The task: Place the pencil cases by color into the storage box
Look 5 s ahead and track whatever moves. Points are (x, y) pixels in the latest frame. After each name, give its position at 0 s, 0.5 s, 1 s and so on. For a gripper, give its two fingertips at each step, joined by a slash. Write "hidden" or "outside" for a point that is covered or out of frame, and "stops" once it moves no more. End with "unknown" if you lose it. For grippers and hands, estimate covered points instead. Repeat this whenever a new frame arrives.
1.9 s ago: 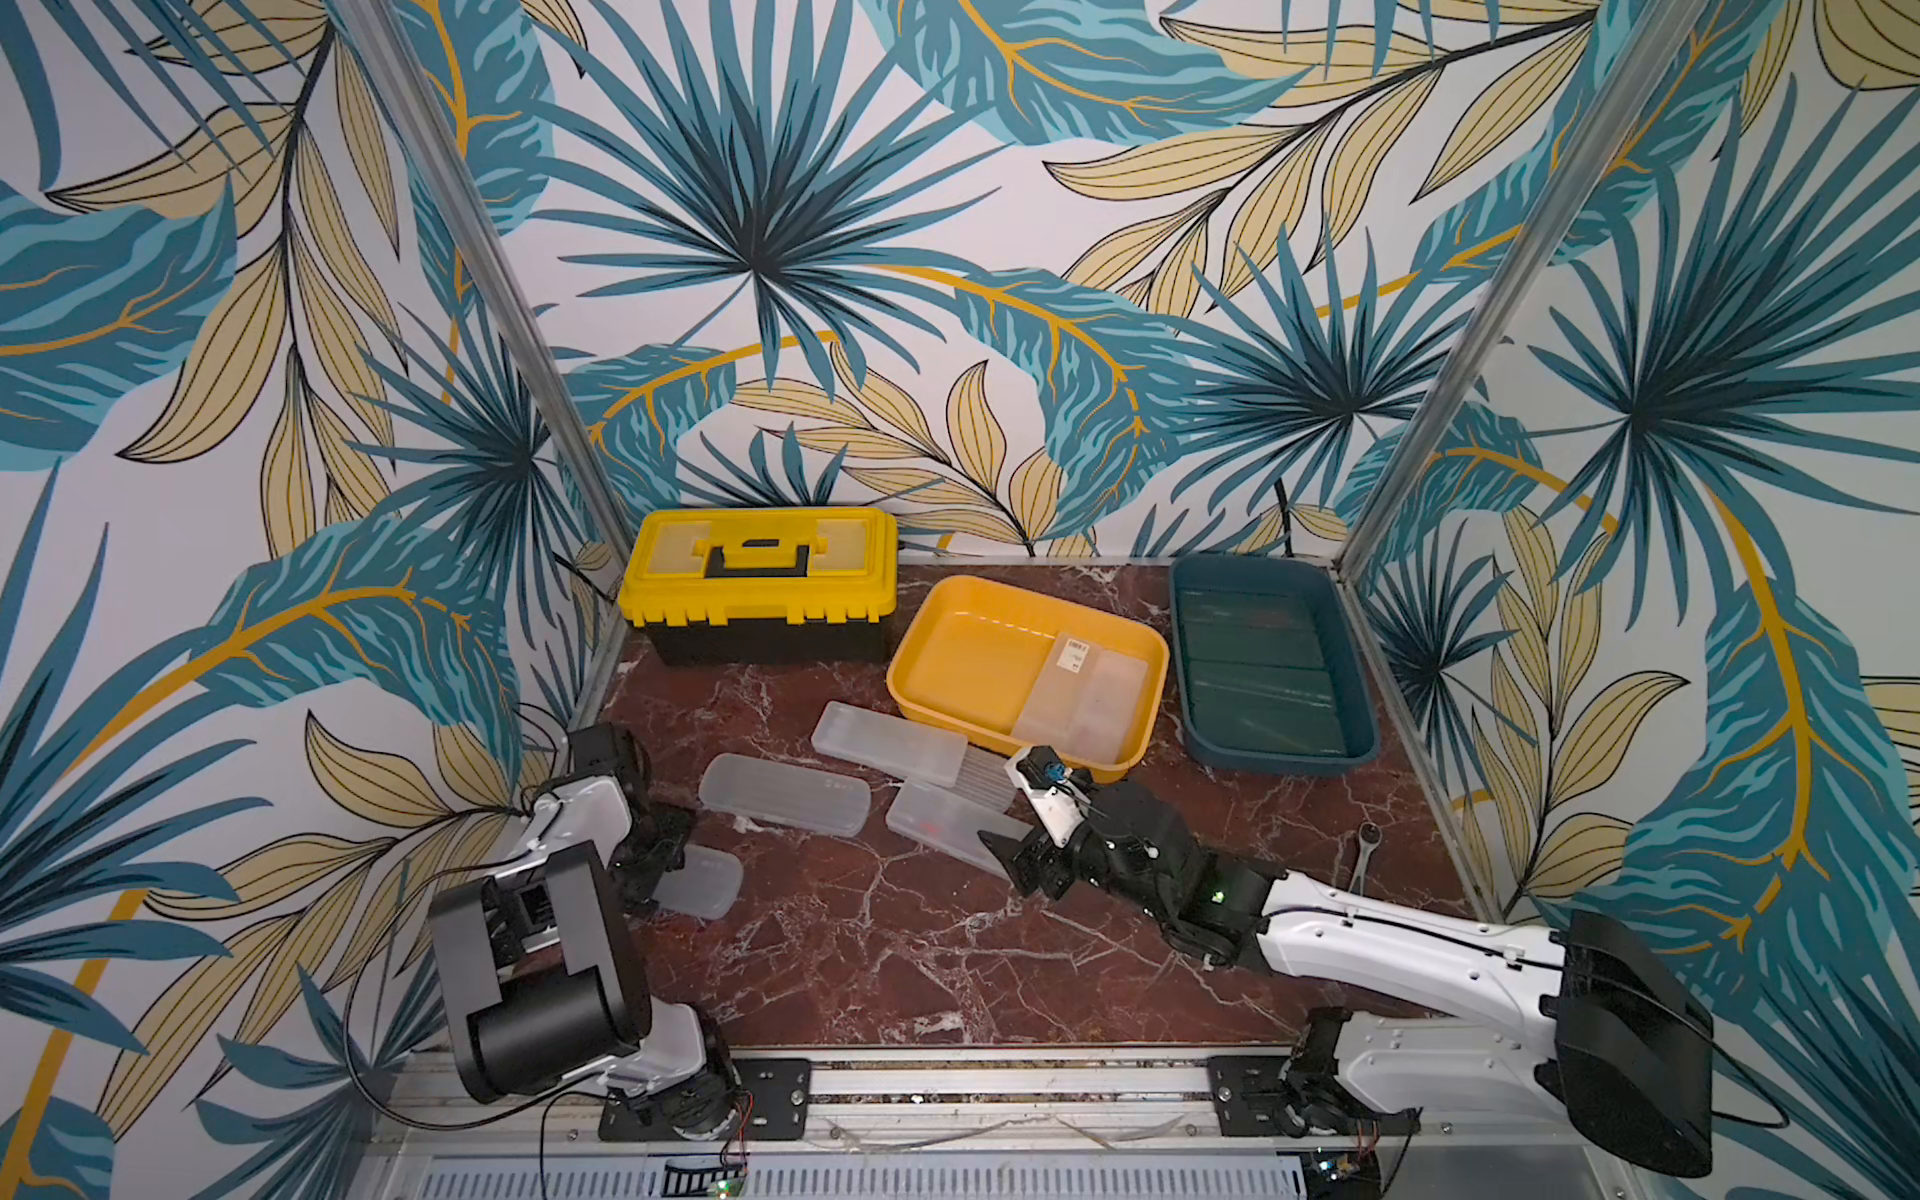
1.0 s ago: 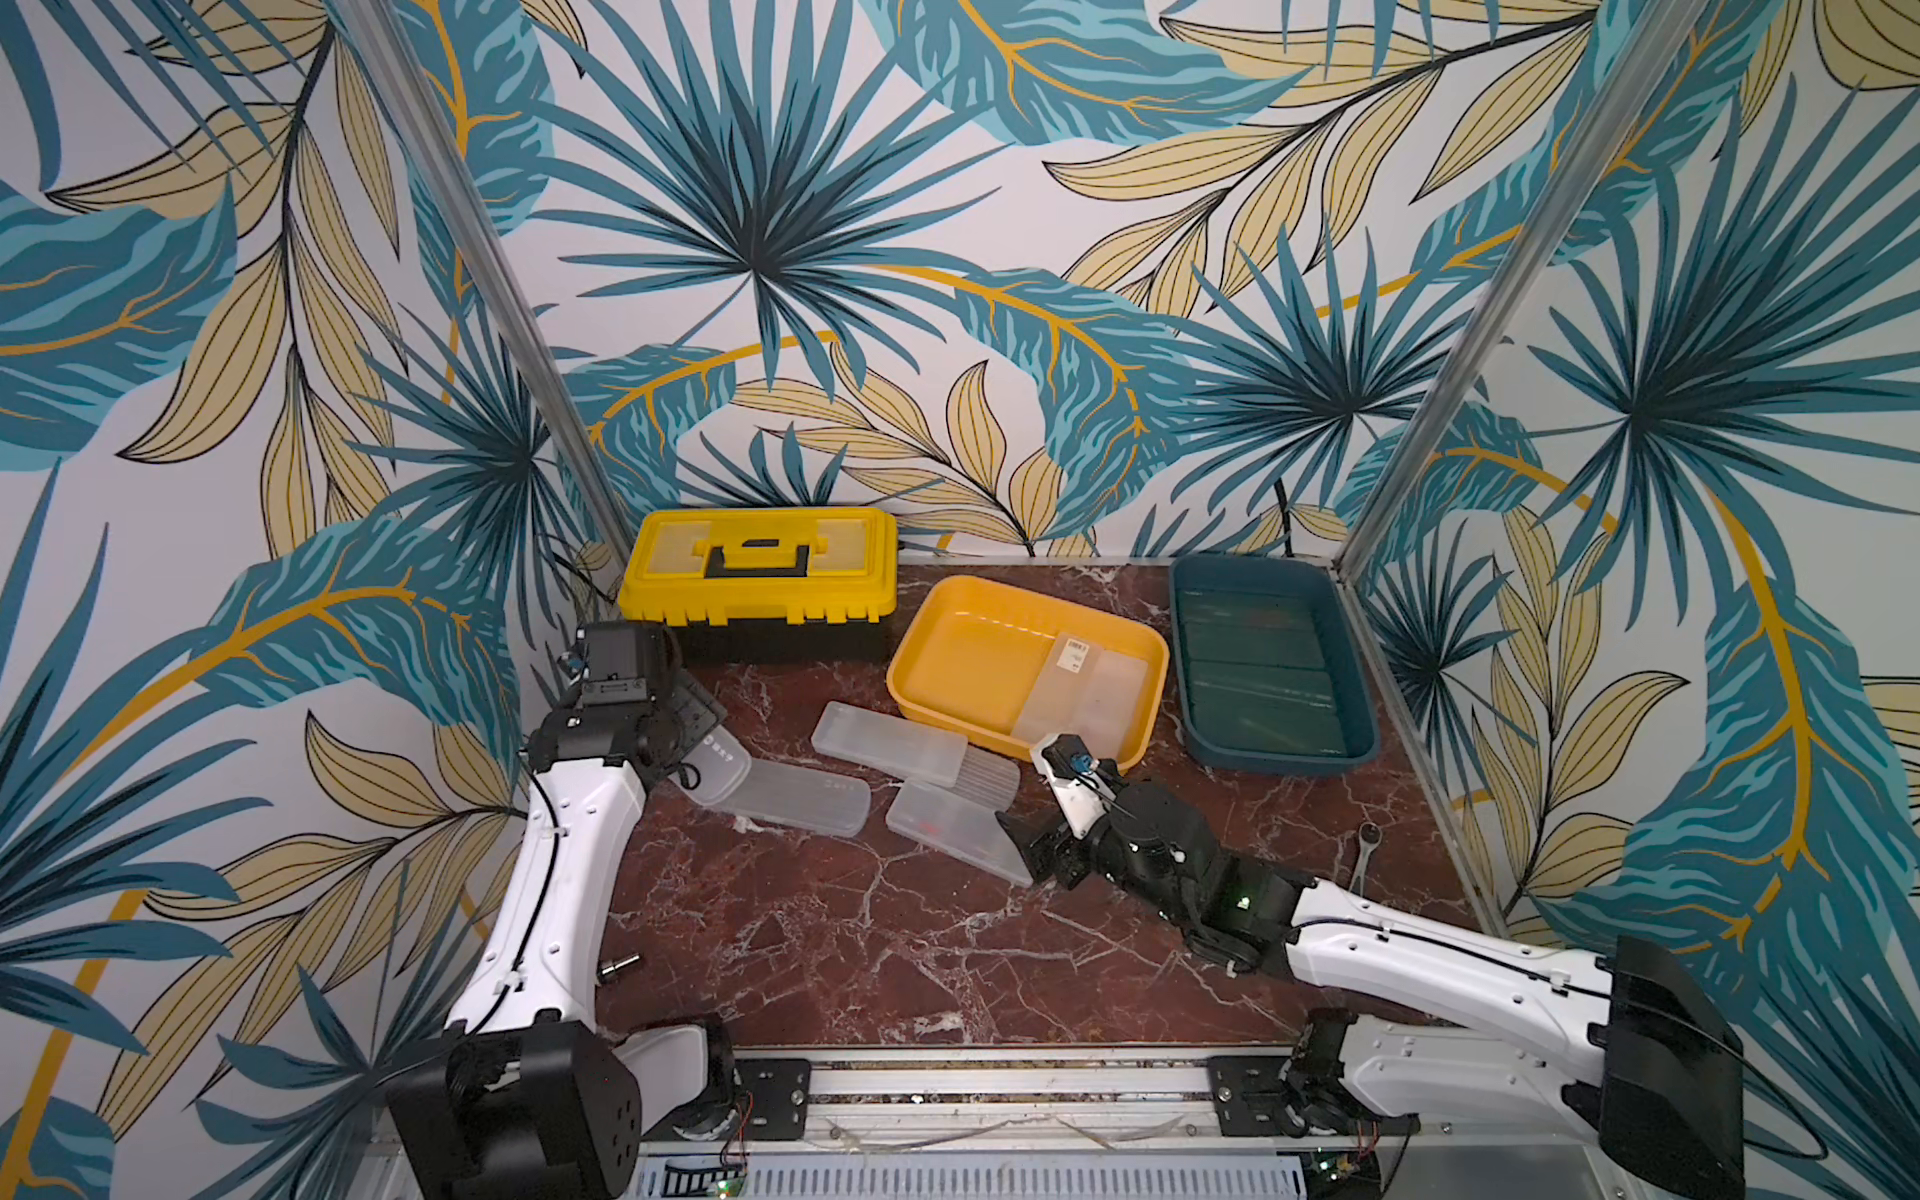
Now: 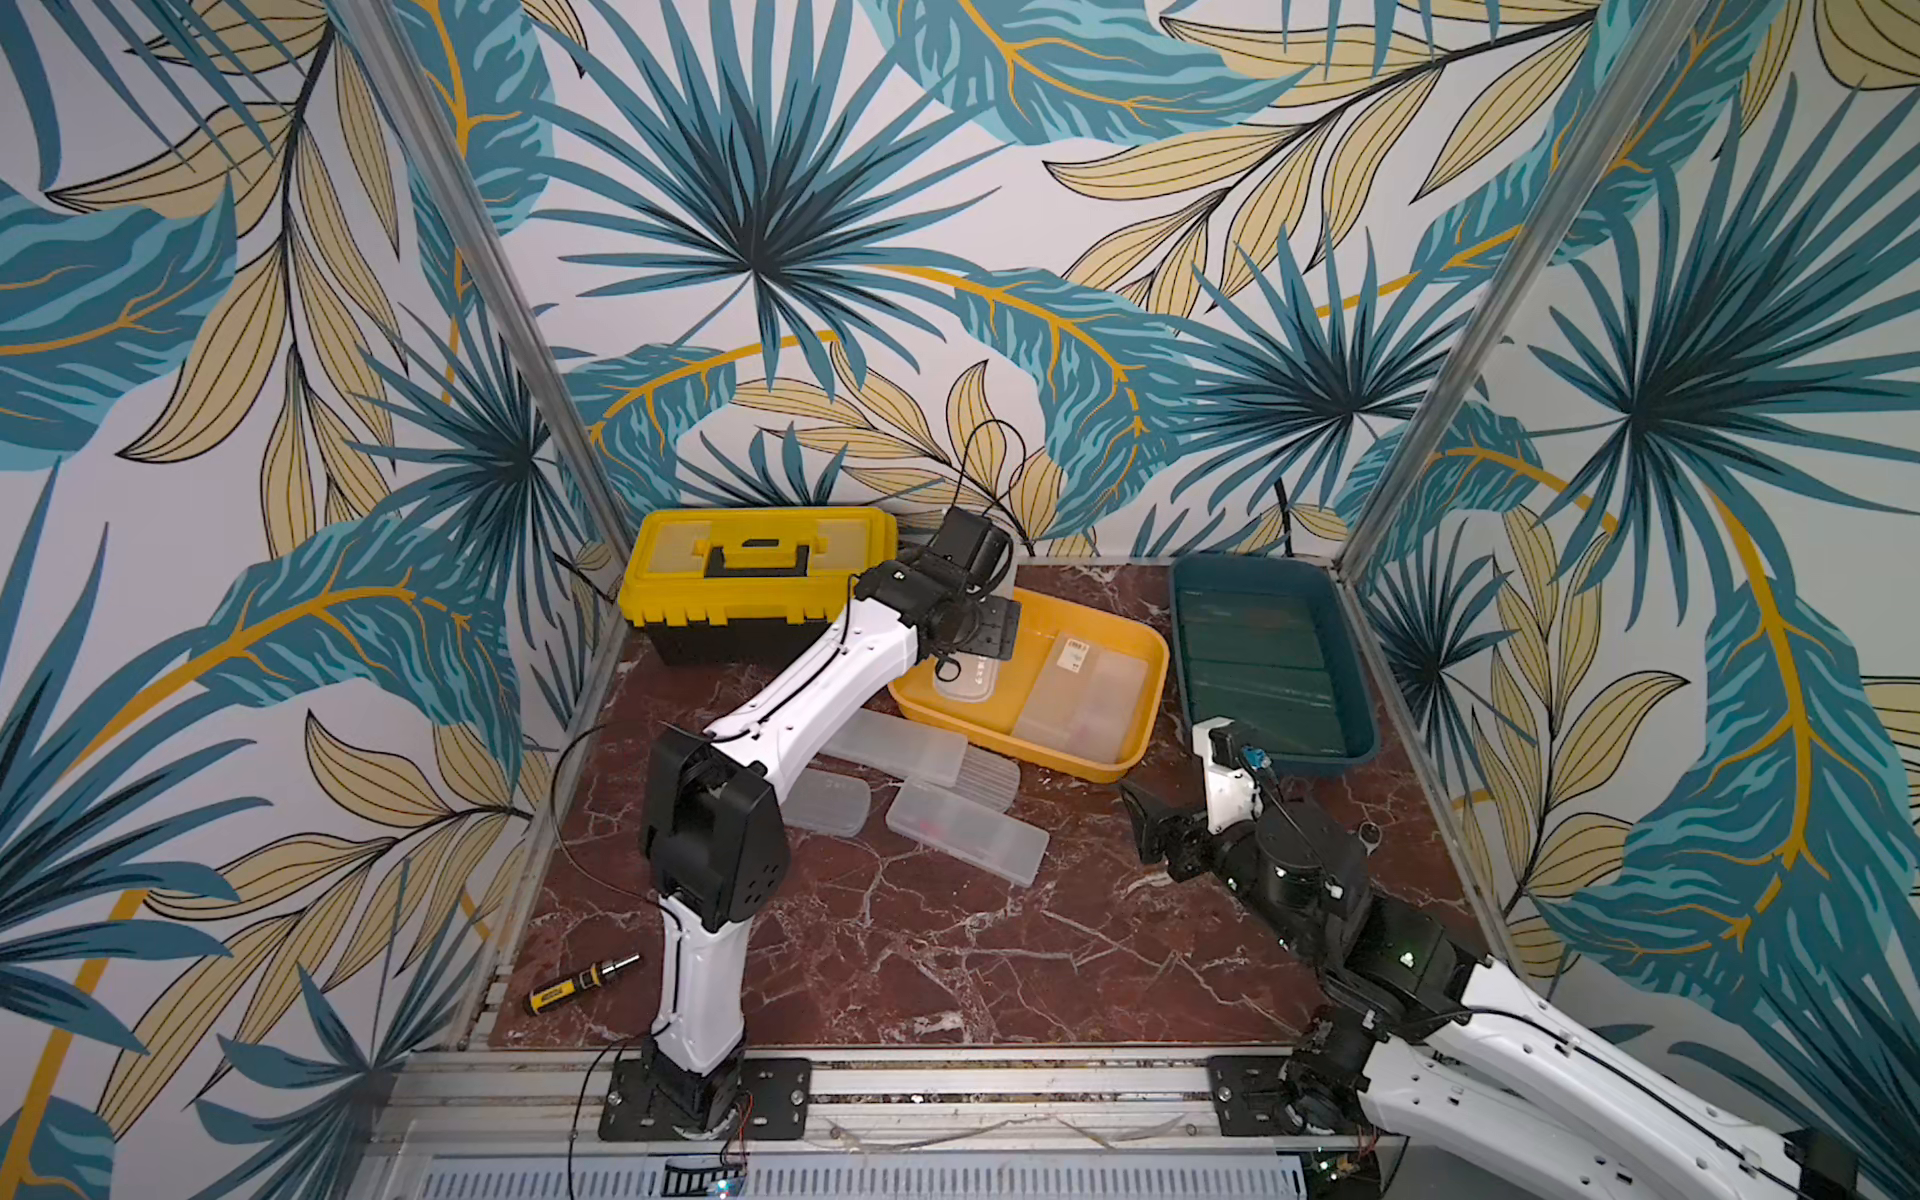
translucent white pencil case: (975, 636) (1011, 642) (1017, 651) (1013, 658) stops
robot's left gripper: (946, 623)/(1003, 632) (986, 638)/(1037, 655) (985, 655)/(1033, 673) (984, 662)/(1030, 680) (984, 667)/(1030, 684) (988, 673)/(1034, 689) (983, 671)/(1037, 689) (984, 648)/(1043, 668) (945, 563)/(1016, 583) (838, 624)/(917, 631) (765, 705)/(844, 689)
robot's right gripper: (1123, 783)/(1190, 759) (1107, 788)/(1171, 764) (1098, 757)/(1161, 738) (1100, 703)/(1157, 698) (1104, 700)/(1157, 700) (1103, 707)/(1155, 709) (1107, 709)/(1159, 709) (1120, 715)/(1175, 712) (1136, 713)/(1194, 708) (1137, 714)/(1196, 707) (1041, 757)/(1097, 733)

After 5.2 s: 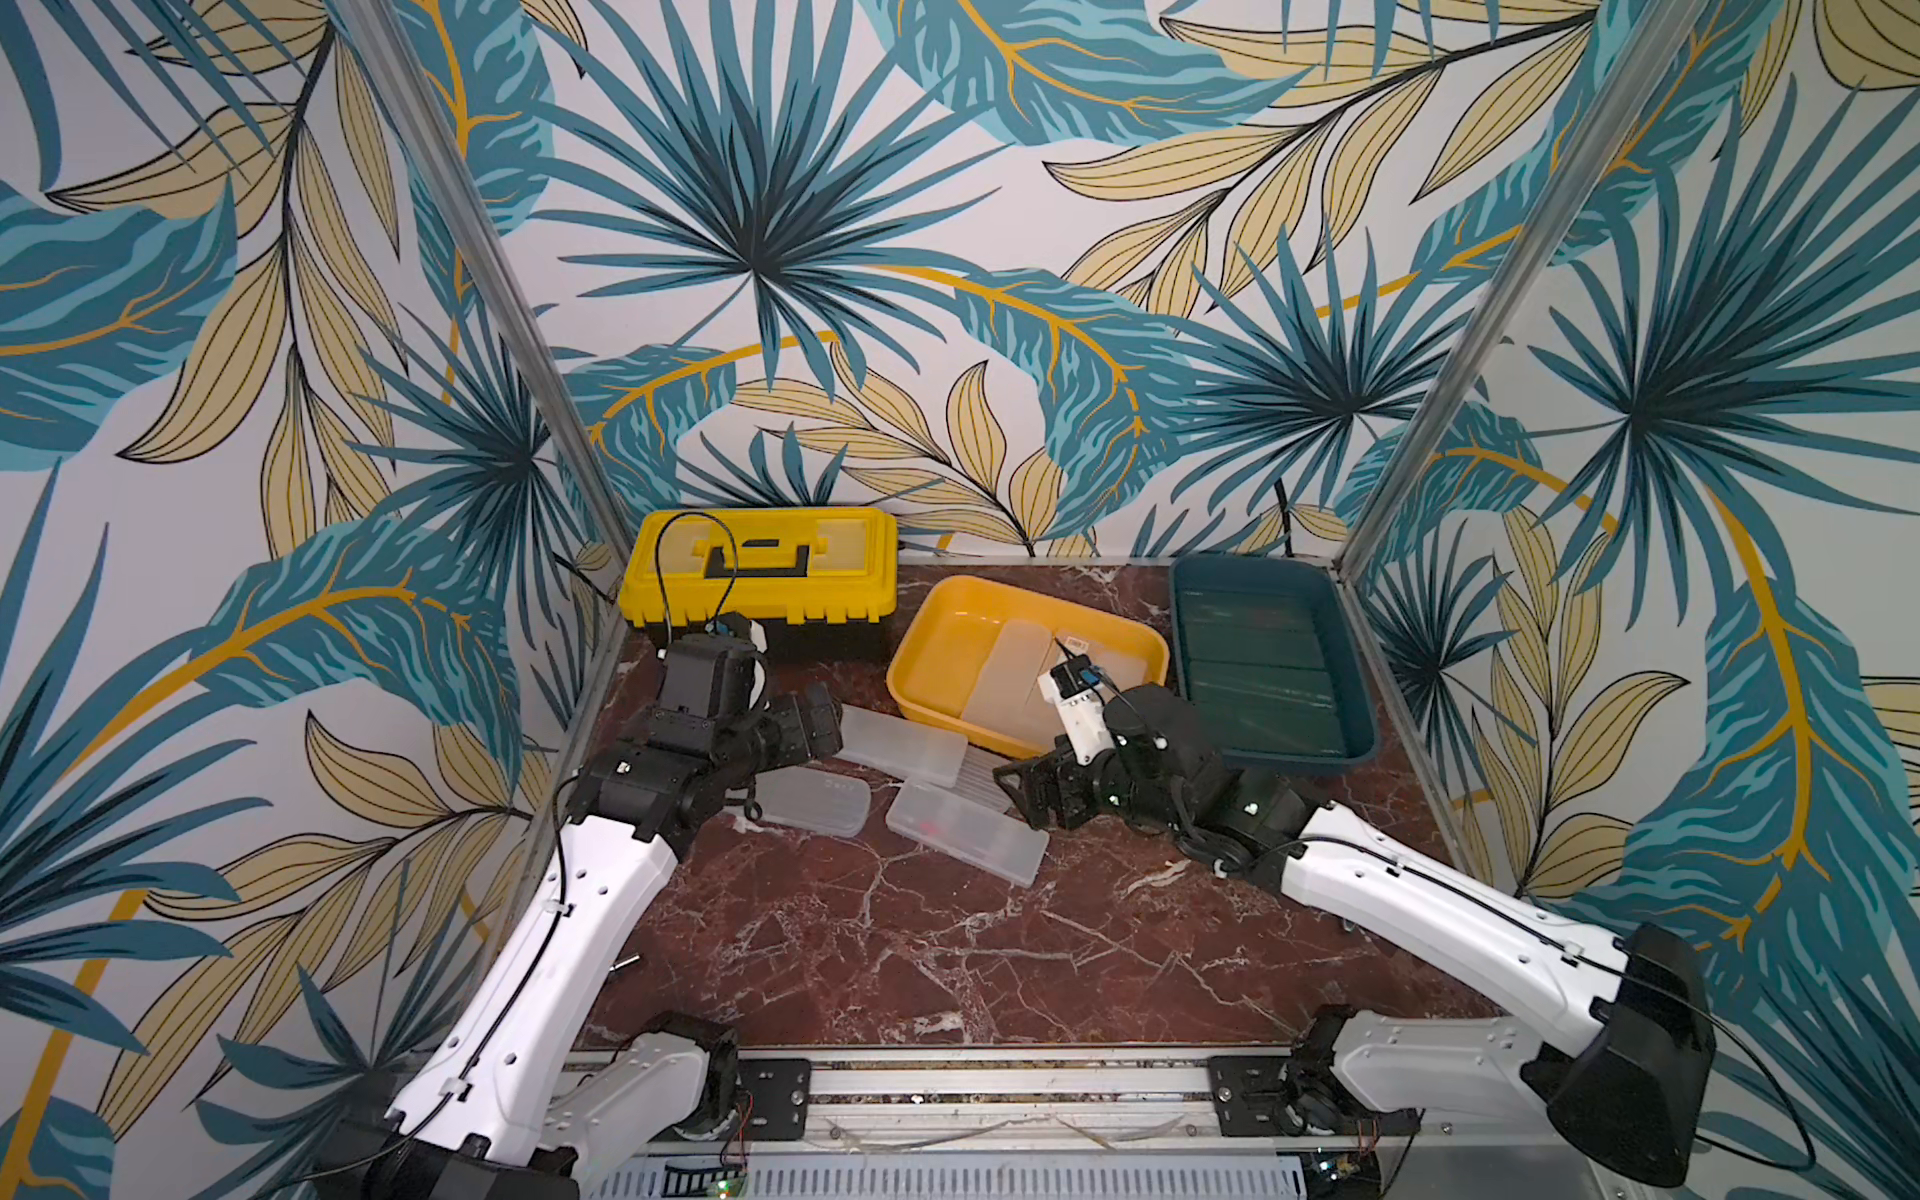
robot's left gripper: (759, 728)/(837, 709) (756, 792)/(827, 761) (763, 802)/(825, 763) (784, 801)/(836, 754) (782, 799)/(828, 745) (767, 820)/(810, 757) (778, 828)/(827, 768) (778, 852)/(824, 791) (803, 798)/(847, 740) (828, 779)/(870, 724) (837, 774)/(875, 720)
robot's right gripper: (998, 772)/(1054, 742) (923, 811)/(977, 768) (903, 835)/(955, 786) (933, 852)/(982, 800) (959, 859)/(1003, 810) (997, 852)/(1040, 804) (1044, 804)/(1096, 768) (1050, 806)/(1104, 776) (1056, 800)/(1111, 772) (1070, 792)/(1127, 765) (1076, 794)/(1134, 767)

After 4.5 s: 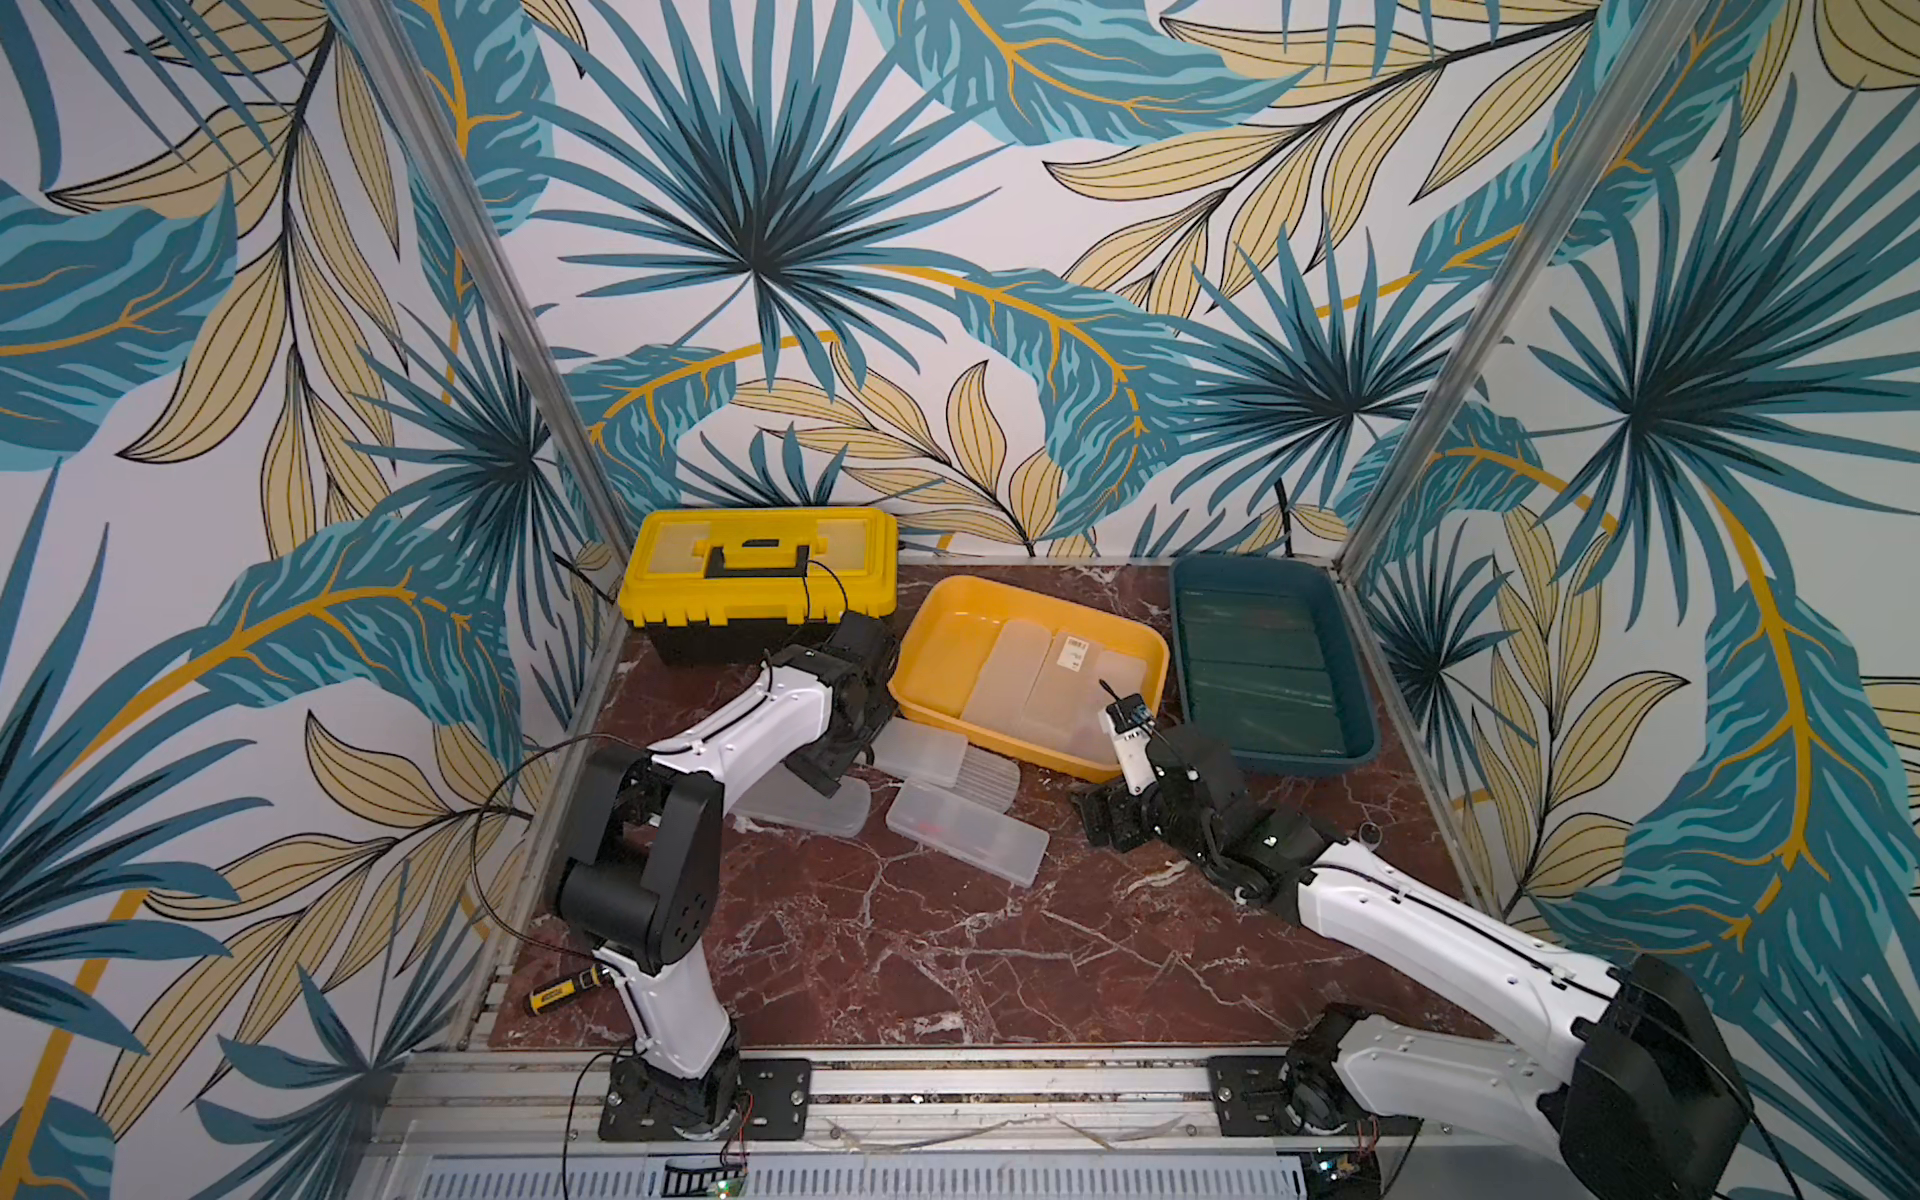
translucent white pencil case: (888, 741) (890, 741) (892, 742) (893, 744) (880, 725) (869, 672) (924, 635) (967, 625) (979, 631) (970, 638) (959, 643)
robot's left gripper: (828, 779)/(870, 724) (837, 774)/(875, 720) (844, 765)/(880, 711) (855, 758)/(881, 718) (833, 729)/(862, 688) (826, 649)/(871, 623) (911, 586)/(960, 588) (971, 588)/(1011, 610) (980, 597)/(1016, 621) (966, 596)/(1003, 618) (961, 608)/(998, 628)
robot's right gripper: (1070, 792)/(1127, 765) (1076, 794)/(1134, 767) (1075, 793)/(1134, 767) (1074, 797)/(1131, 771) (1074, 799)/(1132, 773) (1074, 788)/(1133, 765) (1058, 761)/(1115, 741) (1046, 748)/(1102, 727) (1032, 712)/(1089, 691) (1055, 658)/(1108, 647) (1052, 621)/(1099, 615)

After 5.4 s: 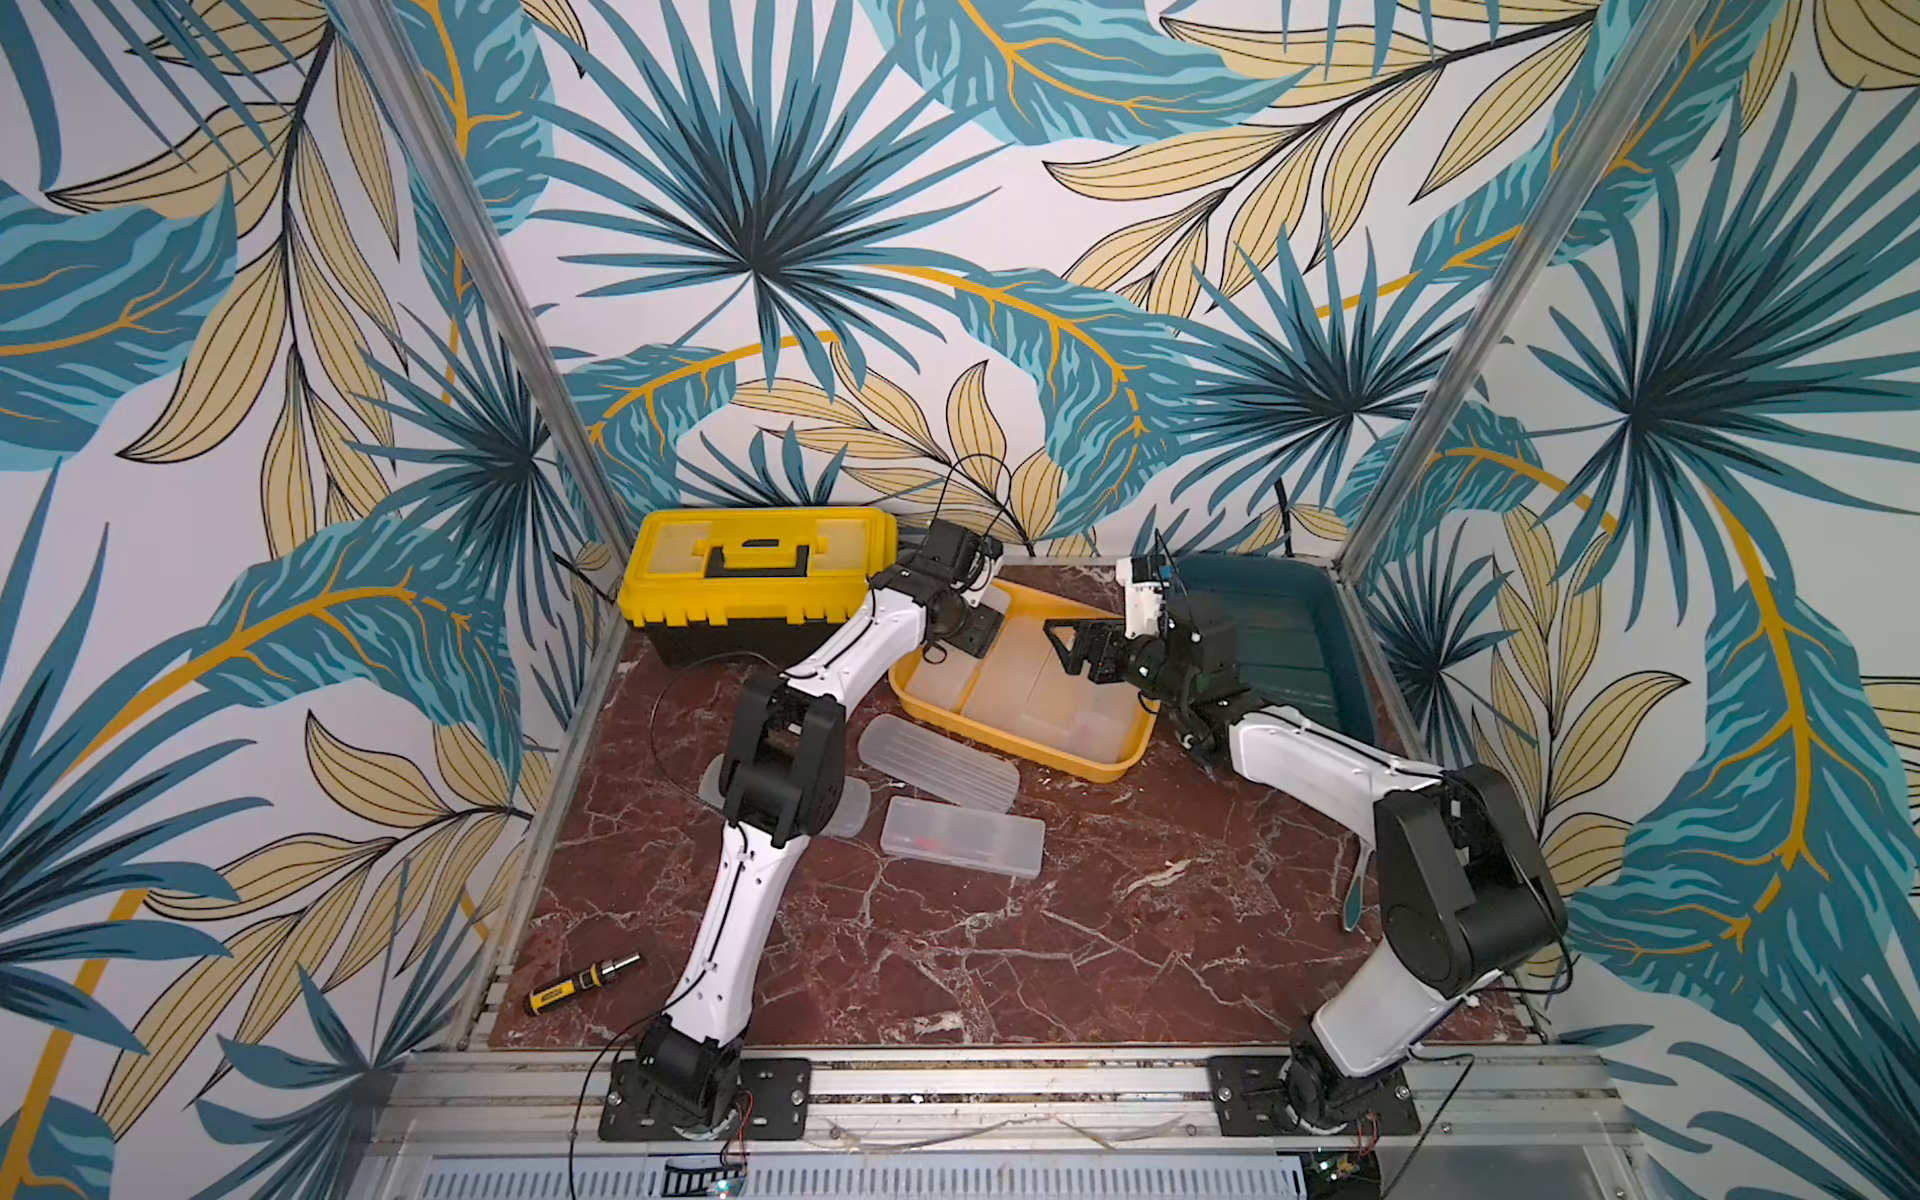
robot's left gripper: (954, 617)/(991, 635) (947, 624)/(985, 640) (940, 628)/(984, 645) (958, 596)/(1016, 618) (911, 586)/(988, 596) (849, 721)/(928, 722) (824, 777)/(902, 770) (777, 830)/(845, 786) (776, 850)/(816, 781) (764, 836)/(786, 765) (764, 835)/(789, 770)
robot's right gripper: (1048, 624)/(1093, 622) (1056, 620)/(1102, 619) (1056, 619)/(1103, 618) (1063, 627)/(1111, 624) (1079, 672)/(1128, 651) (1019, 745)/(1064, 708) (979, 756)/(1021, 711) (956, 785)/(996, 736) stops

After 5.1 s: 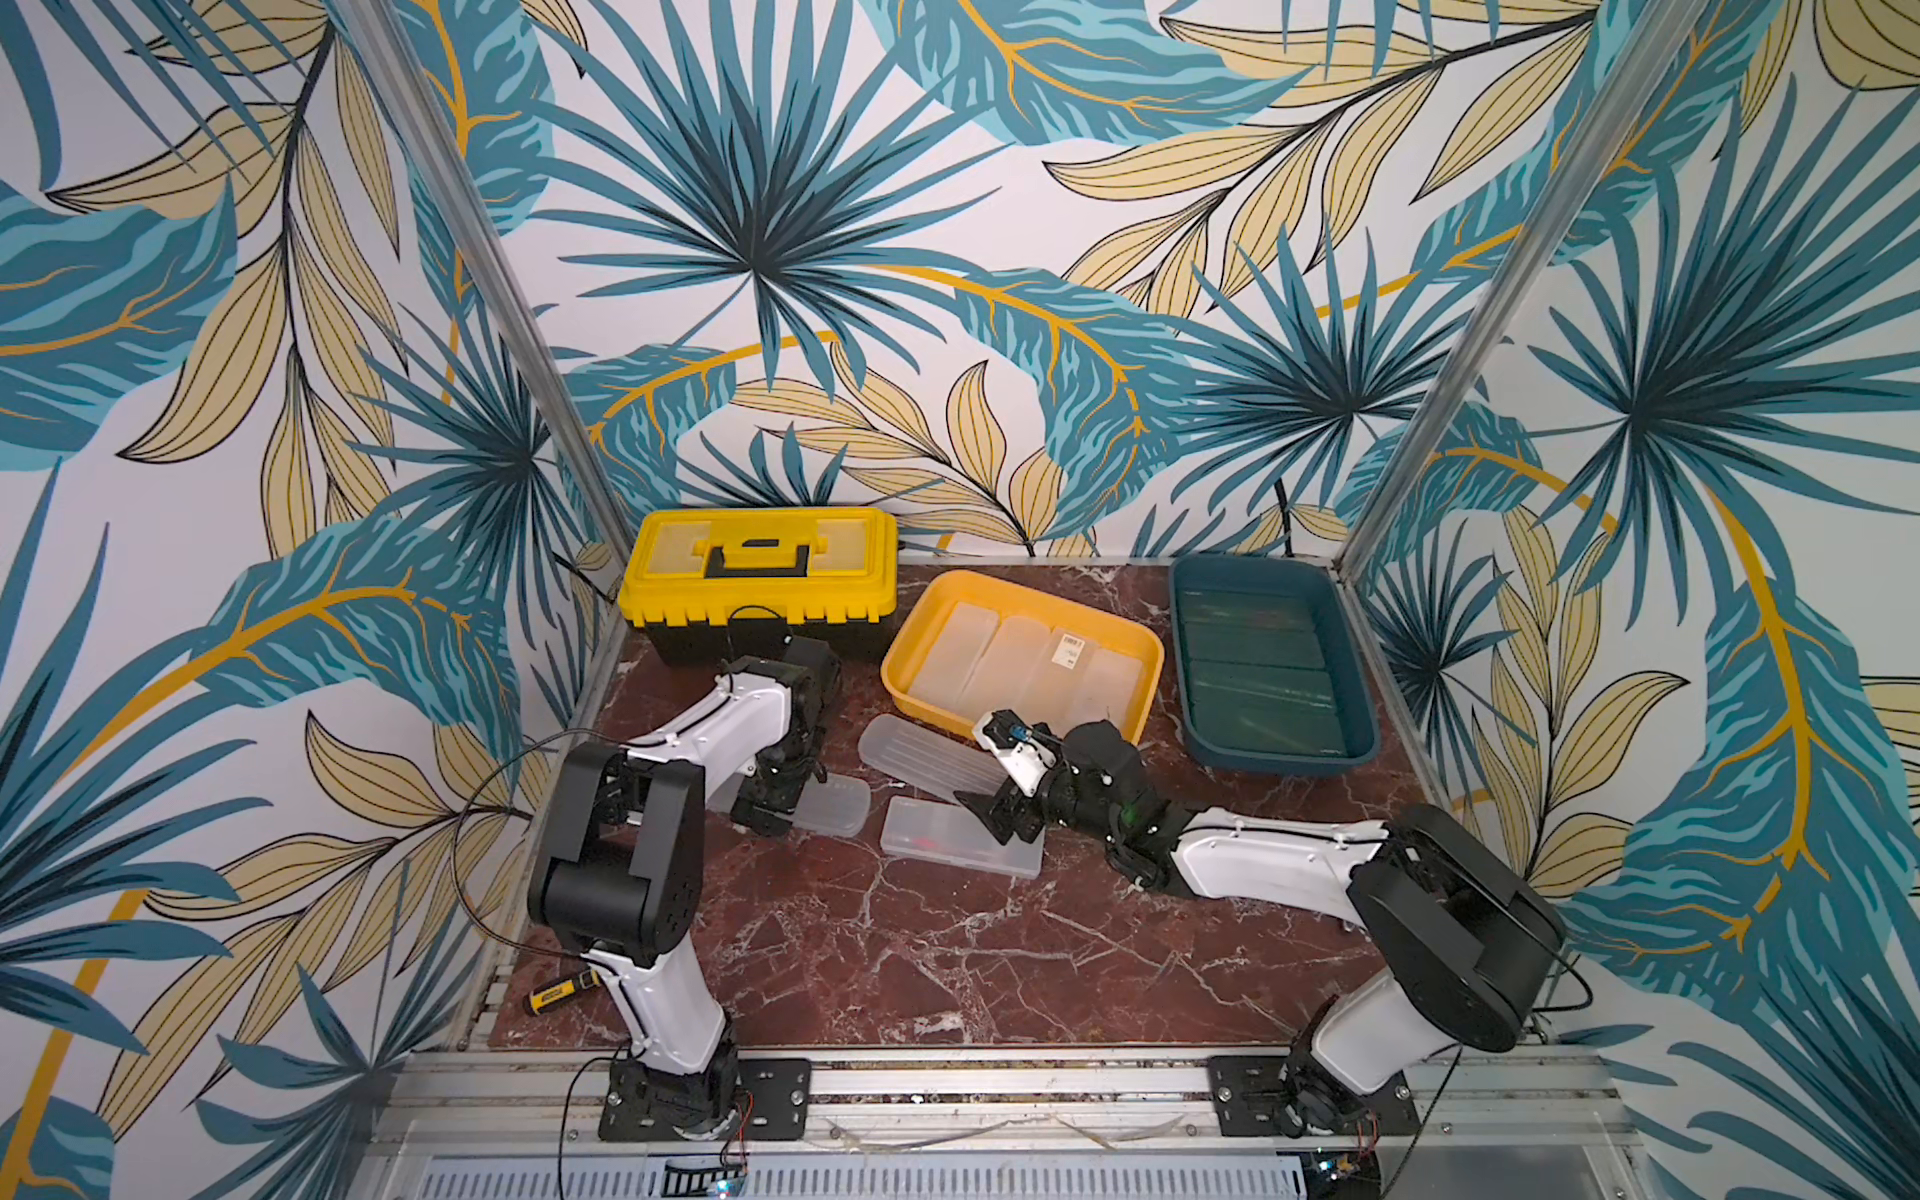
rounded translucent pencil case: (783, 795) (783, 795) (787, 793) (790, 791) (792, 789) (792, 793) (781, 779) (769, 746) (771, 709) (863, 672) (950, 644)
robot's left gripper: (765, 833)/(791, 768) (773, 821)/(803, 759) (782, 820)/(813, 758) (794, 817)/(823, 755) (805, 832)/(829, 768) (812, 821)/(828, 772) (792, 815)/(811, 764) (771, 802)/(799, 753) (772, 745)/(813, 701) (824, 676)/(878, 649) (919, 658)/(975, 656)
robot's right gripper: (958, 792)/(995, 740) (954, 795)/(990, 743) (953, 795)/(988, 742) (953, 797)/(988, 745) (953, 797)/(988, 745) (953, 799)/(988, 746) (953, 798)/(988, 745) (953, 796)/(989, 743) (960, 786)/(999, 736) (986, 759)/(1034, 717) (1052, 721)/(1108, 699)

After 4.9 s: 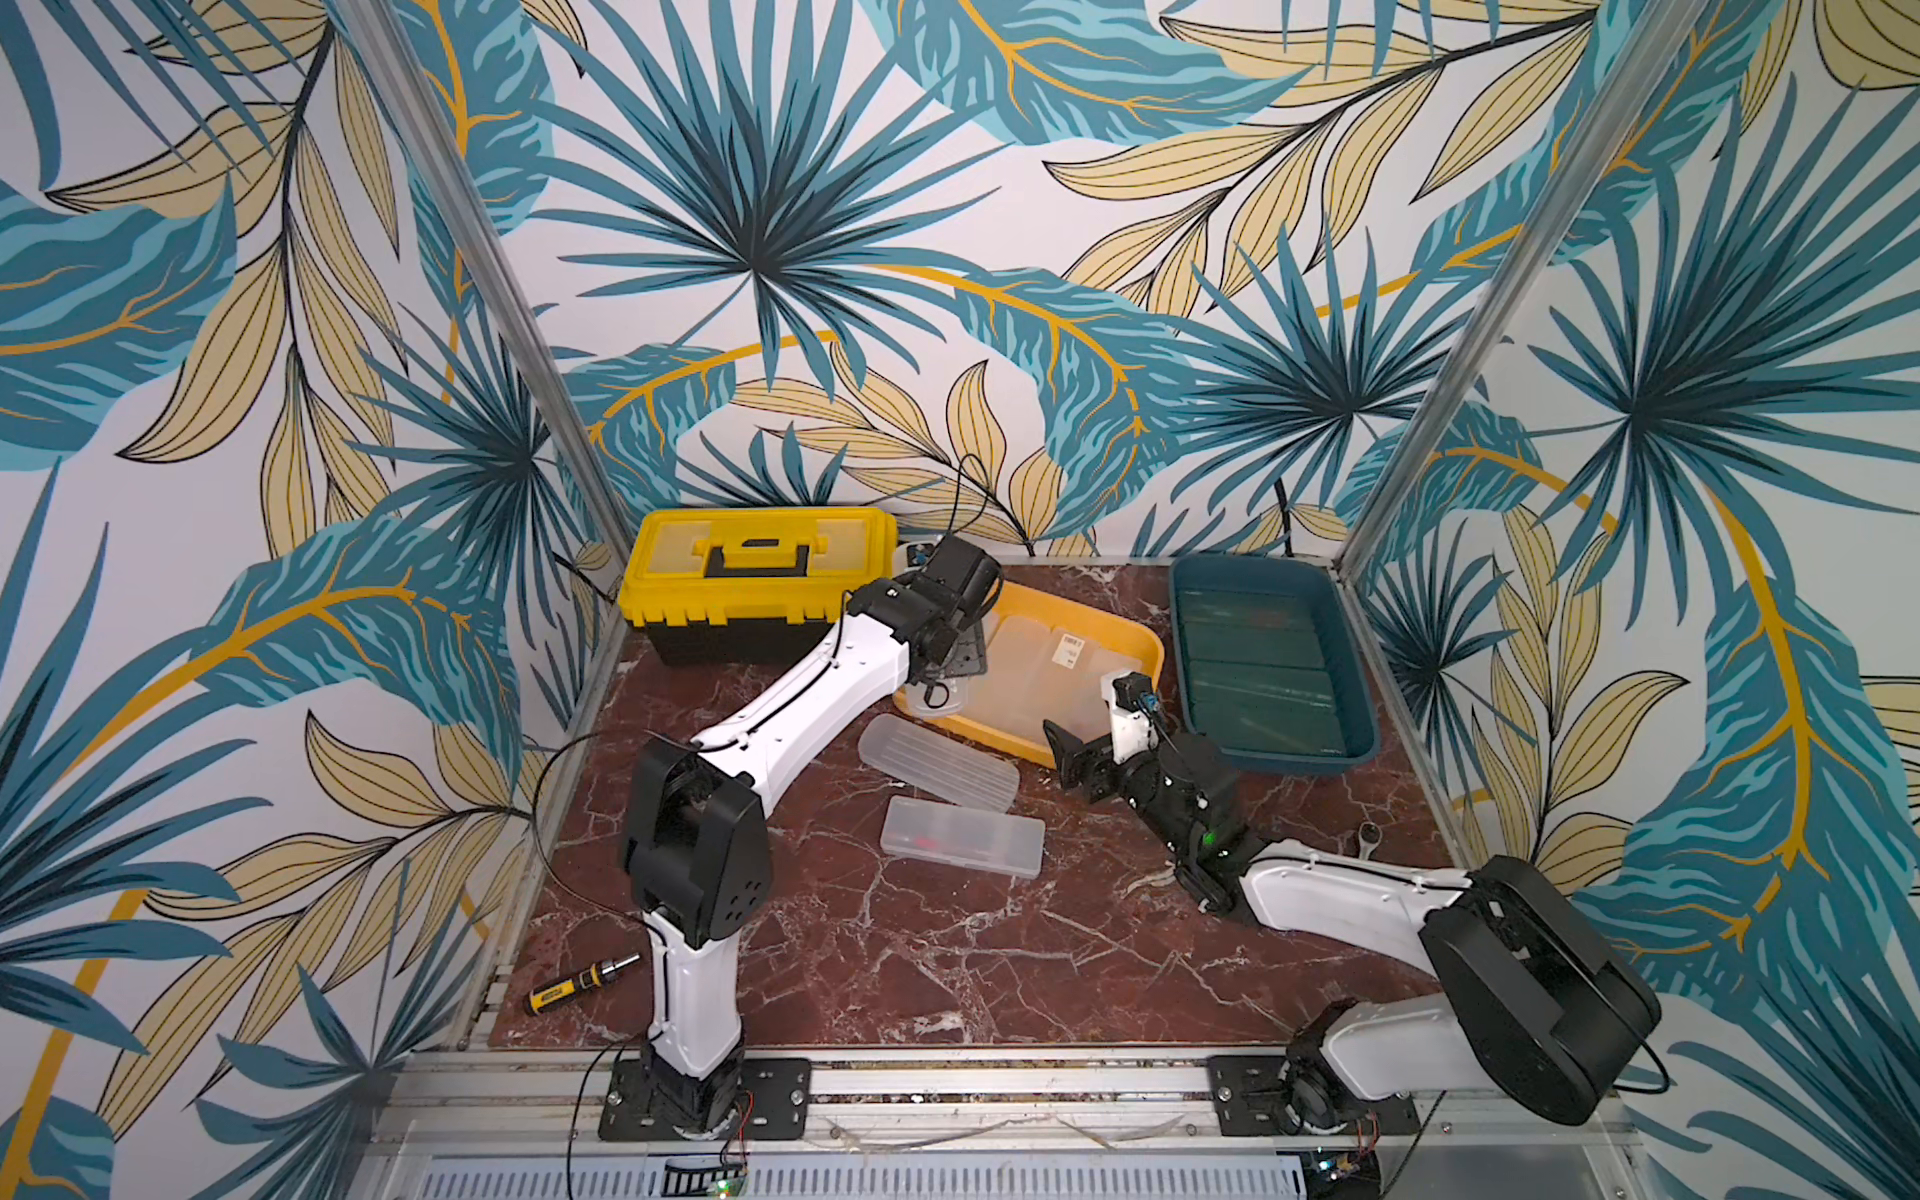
robot's left gripper: (903, 660)/(960, 653) (953, 651)/(1004, 666) (935, 647)/(979, 667) (930, 649)/(972, 668) (923, 651)/(965, 670) (913, 654)/(959, 673) (912, 651)/(967, 671) (908, 611)/(972, 630) (913, 664)/(976, 681) (912, 690)/(976, 704) (920, 711)/(984, 725)

